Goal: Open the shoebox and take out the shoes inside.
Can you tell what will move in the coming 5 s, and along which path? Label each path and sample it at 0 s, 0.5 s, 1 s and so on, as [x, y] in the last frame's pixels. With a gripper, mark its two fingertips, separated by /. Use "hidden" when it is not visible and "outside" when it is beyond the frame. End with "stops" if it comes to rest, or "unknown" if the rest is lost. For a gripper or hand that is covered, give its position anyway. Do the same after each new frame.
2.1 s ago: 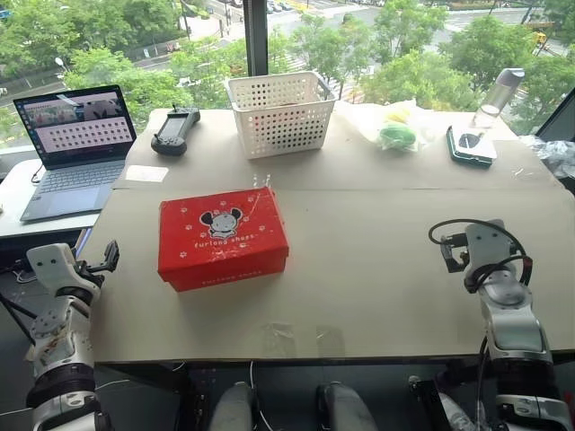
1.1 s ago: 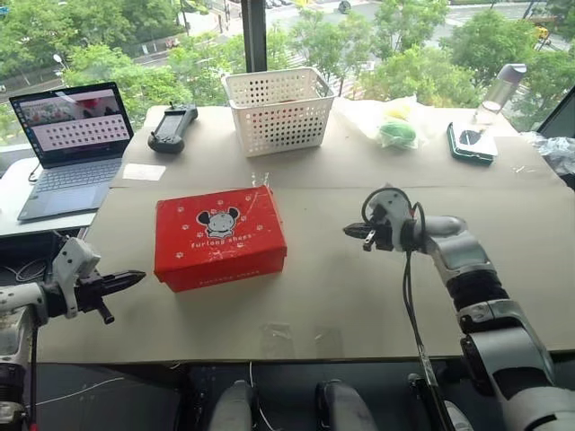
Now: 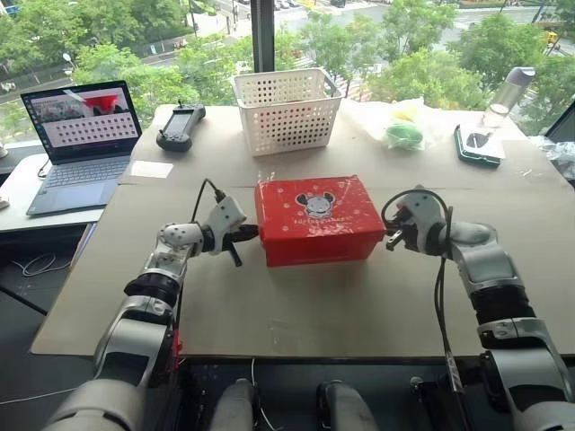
red shoebox: [318, 221] [332, 218] [331, 218] [329, 218] [328, 218] [327, 217] [323, 208] [317, 189] [320, 207] stops
left gripper: [261, 228]/[261, 232] [270, 223]/[271, 227] [264, 221]/[265, 224] [238, 232]/[239, 235] [211, 240]/[212, 244] [206, 235]/[207, 239] [211, 238]/[212, 242] [218, 241]/[219, 243] [218, 241]/[219, 244] [223, 245]/[224, 248] [222, 247]/[223, 251]
right gripper: [376, 230]/[376, 226] [388, 234]/[388, 230] [386, 241]/[387, 236] [407, 255]/[409, 251] [403, 262]/[407, 258] [353, 242]/[355, 238] [341, 182]/[344, 177] [328, 99]/[332, 95] [330, 166]/[336, 159] [335, 224]/[339, 207] [326, 230]/[331, 212]

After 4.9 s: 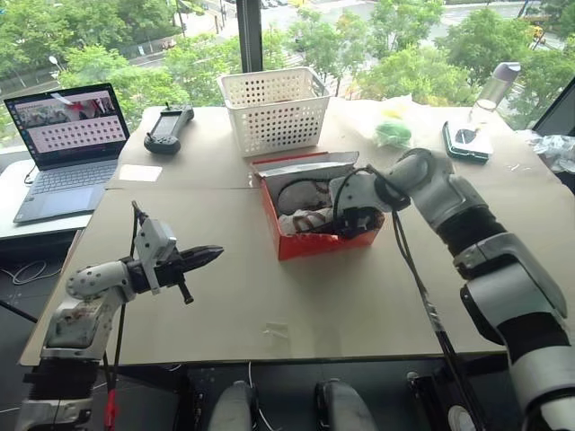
red shoebox: [319, 207] [320, 207] [320, 206] [318, 206] [316, 206] [310, 208] [305, 207] [316, 206] [324, 205] [317, 204] [314, 203]
white sneaker: [319, 221] [320, 218] [352, 207] [402, 195] [451, 182] [434, 208] [430, 211] [442, 213] [451, 212] [443, 213] [442, 212]
white sneaker: [315, 198] [317, 197] [317, 195] [315, 195] [313, 196] [307, 198] [303, 198] [313, 196] [321, 195] [314, 195] [314, 192]
right gripper: [326, 232]/[332, 211] [325, 226]/[329, 214] [351, 212]/[354, 204] [393, 196]/[397, 189] [436, 181]/[440, 174] [422, 209]/[428, 202] [407, 214]/[422, 198] [390, 202]/[404, 184] [327, 205]/[337, 189] [328, 204]/[337, 187] [324, 199]/[332, 186]

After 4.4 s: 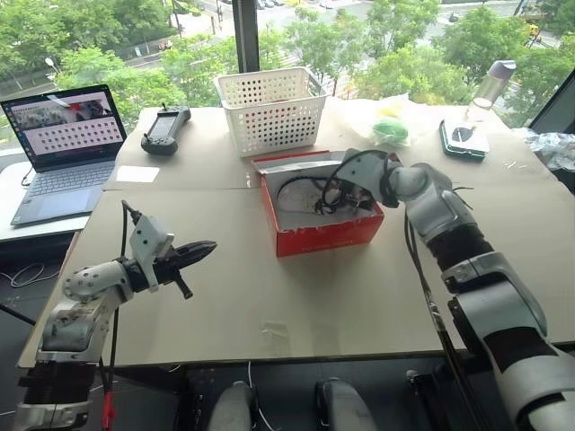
red shoebox: [317, 205] [315, 203] [312, 202] [311, 201] [315, 201] [319, 200] [320, 200] [306, 198] [299, 198] [296, 198] [302, 198]
white sneaker: [314, 196] [314, 193] [314, 190] [314, 188] [323, 169] [384, 147] [431, 182] [395, 212] [387, 217] [387, 216] [393, 218]
left gripper: [216, 242]/[217, 245] [215, 243]/[216, 246] [214, 243]/[215, 246] [214, 243]/[215, 247] [214, 242]/[215, 246] [215, 243]/[216, 246] [218, 248]/[219, 251] [224, 249]/[225, 253] [227, 250]/[227, 253] [226, 250]/[227, 252] [193, 232]/[195, 235]
right gripper: [329, 205]/[338, 187] [325, 200]/[333, 186] [321, 196]/[328, 185] [319, 192]/[324, 184] [330, 169]/[334, 161] [388, 148]/[390, 140] [436, 183]/[437, 176] [408, 222]/[411, 216] [425, 233]/[431, 220] [457, 206]/[462, 190] [423, 196]/[429, 184]

